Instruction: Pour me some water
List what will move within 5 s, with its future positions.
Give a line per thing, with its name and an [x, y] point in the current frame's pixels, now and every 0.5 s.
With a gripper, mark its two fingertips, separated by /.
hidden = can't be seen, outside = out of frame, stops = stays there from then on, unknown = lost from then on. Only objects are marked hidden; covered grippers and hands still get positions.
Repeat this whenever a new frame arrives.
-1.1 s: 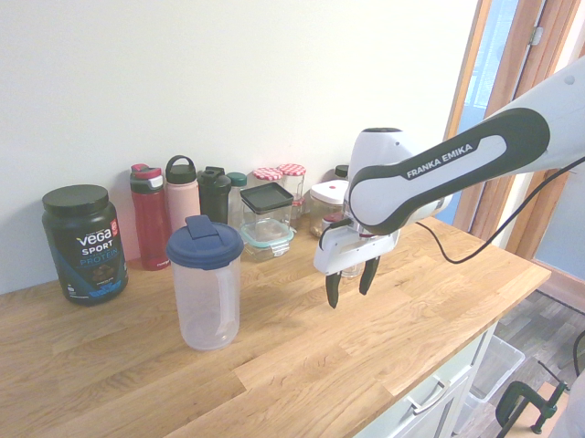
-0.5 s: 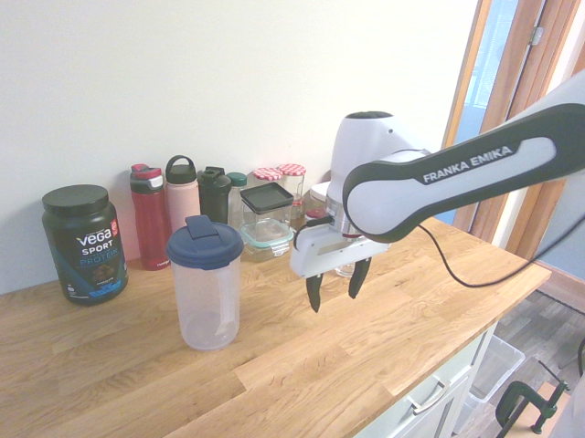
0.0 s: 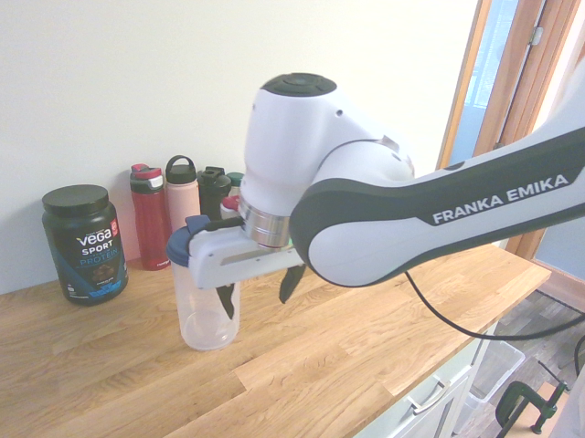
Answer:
clear pitcher with blue lid: [207, 284] [207, 284] [207, 282] [207, 281] [207, 280] [248, 273] [322, 270] [406, 251] [438, 251] [423, 214] [414, 210]
robot gripper: [231, 319]/[282, 303] [191, 306]/[241, 291] [197, 309]/[236, 298] [207, 308]/[234, 299] [217, 307]/[232, 300] [265, 294]/[279, 285] [352, 273]/[359, 264] [435, 245]/[439, 237] [467, 244]/[469, 237] [448, 205]/[451, 198] [433, 196]/[435, 189]

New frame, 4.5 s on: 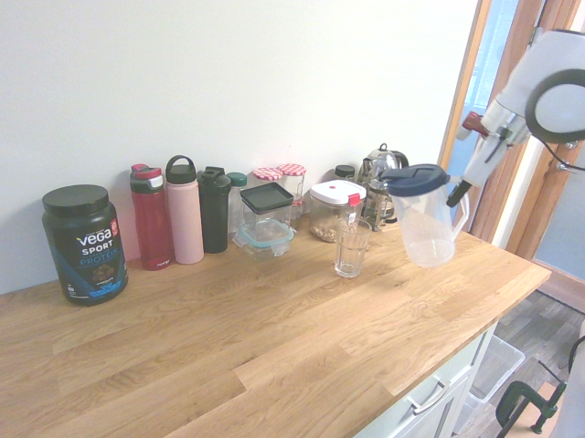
clear pitcher with blue lid: [423, 214] [415, 210] [406, 205] [422, 213] [423, 211] [417, 213] [410, 216] [413, 217] [405, 232] [341, 264] [277, 277]
robot gripper: [449, 205]/[452, 199] [434, 197]/[436, 190] [419, 188]/[420, 181] [432, 188]/[433, 181] [433, 186]/[434, 179] [434, 195]/[438, 187] [434, 205]/[442, 196] [439, 214]/[451, 205] [433, 227]/[445, 218] [374, 260]/[387, 251] [309, 276]/[322, 267]

